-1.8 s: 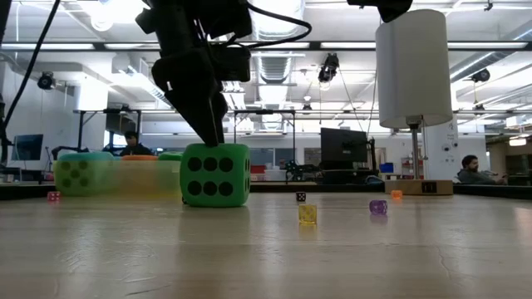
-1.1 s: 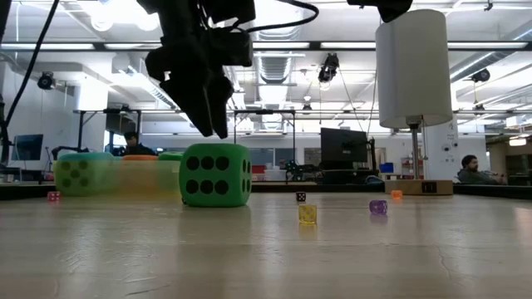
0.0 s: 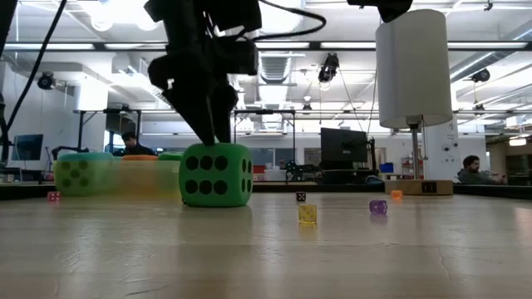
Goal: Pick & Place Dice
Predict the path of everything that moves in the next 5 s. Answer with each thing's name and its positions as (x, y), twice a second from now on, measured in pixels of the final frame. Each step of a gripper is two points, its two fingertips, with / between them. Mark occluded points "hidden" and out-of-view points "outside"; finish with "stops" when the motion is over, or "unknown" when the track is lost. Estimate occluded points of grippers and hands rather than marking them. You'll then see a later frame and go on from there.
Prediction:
robot's left gripper: (228, 145)/(211, 143) (224, 147)/(206, 146) (227, 147)/(208, 146) (229, 152)/(210, 152) (231, 147)/(211, 144) (232, 144)/(212, 140) (238, 145)/(220, 143) (234, 151)/(217, 149) (232, 154)/(216, 151) stops

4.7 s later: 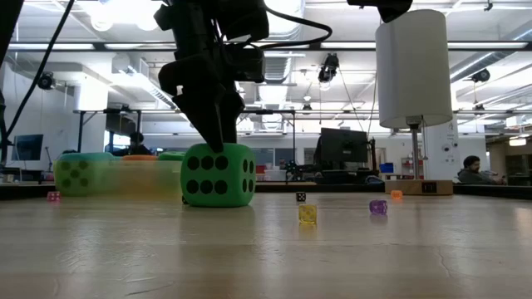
robot's left gripper: (231, 155)/(216, 153) (232, 155)/(218, 154) (232, 155)/(220, 154) (230, 150)/(223, 147) (233, 147)/(226, 144) (234, 147)/(226, 143) (233, 142)/(221, 135) (229, 144)/(212, 138) (227, 149)/(206, 143) (226, 152)/(205, 149) (225, 157)/(206, 154)

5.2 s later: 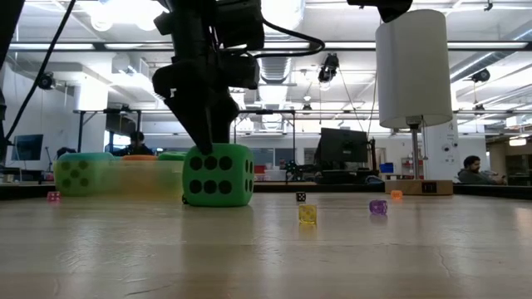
large green foam die: (218, 175) (218, 175) (219, 160) (208, 150) (178, 147) (148, 144) (130, 142) (128, 143) (128, 145) (130, 147) (132, 149)
robot's left gripper: (224, 157)/(206, 153) (223, 156)/(208, 154) (224, 149)/(210, 146) (215, 120)/(208, 115) (171, 104)/(176, 101) (125, 110)/(150, 113) (115, 128)/(145, 130) (114, 128)/(146, 130) (113, 127)/(145, 130) (114, 134)/(147, 136) (116, 132)/(150, 133)

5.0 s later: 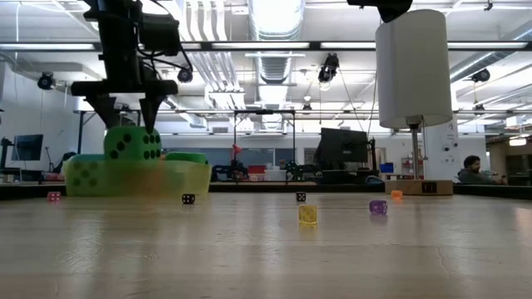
large green foam die: (132, 149) (128, 147) (126, 149) (127, 151) (128, 150) (129, 150) (129, 150) (129, 153) (129, 160) (134, 160) (134, 160)
robot's left gripper: (116, 132)/(150, 133) (111, 130)/(145, 130) (106, 135)/(140, 137) (108, 136)/(143, 137) (111, 133)/(147, 133) (111, 126)/(146, 126) (127, 121)/(160, 118) (130, 130)/(163, 128) (127, 143)/(159, 141) (139, 132)/(171, 127) (144, 134)/(174, 126)

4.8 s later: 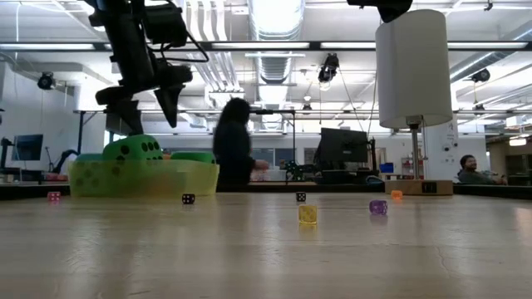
large green foam die: (134, 160) (134, 160) (133, 166) (133, 171) stops
robot's left gripper: (143, 135)/(174, 127) (144, 136)/(174, 128) (144, 146)/(175, 137) (141, 154)/(172, 146) (140, 136)/(170, 127) (134, 153)/(165, 147) (138, 144)/(168, 136) (130, 127)/(156, 119) (99, 123)/(124, 110) (49, 147)/(78, 136) (59, 150)/(81, 142)

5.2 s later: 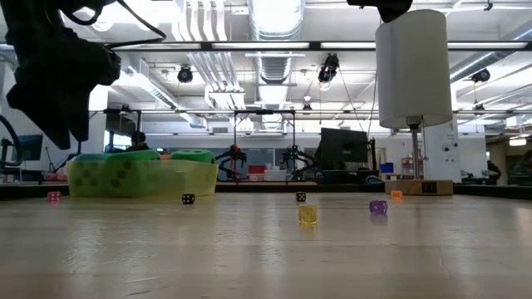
small pink die: (54, 197) (54, 197) (54, 197) (54, 197) (54, 197) (55, 197) (56, 197) (56, 197) (82, 178) (107, 159) (154, 123)
robot's left gripper: (69, 149)/(85, 141) (79, 159)/(82, 157) (74, 168)/(82, 168) (62, 182)/(73, 184) (45, 193)/(55, 196) (48, 195)/(57, 199) (56, 198)/(64, 201) (55, 200)/(61, 202) (55, 200)/(59, 202) (104, 170)/(108, 169) (157, 126)/(160, 124)

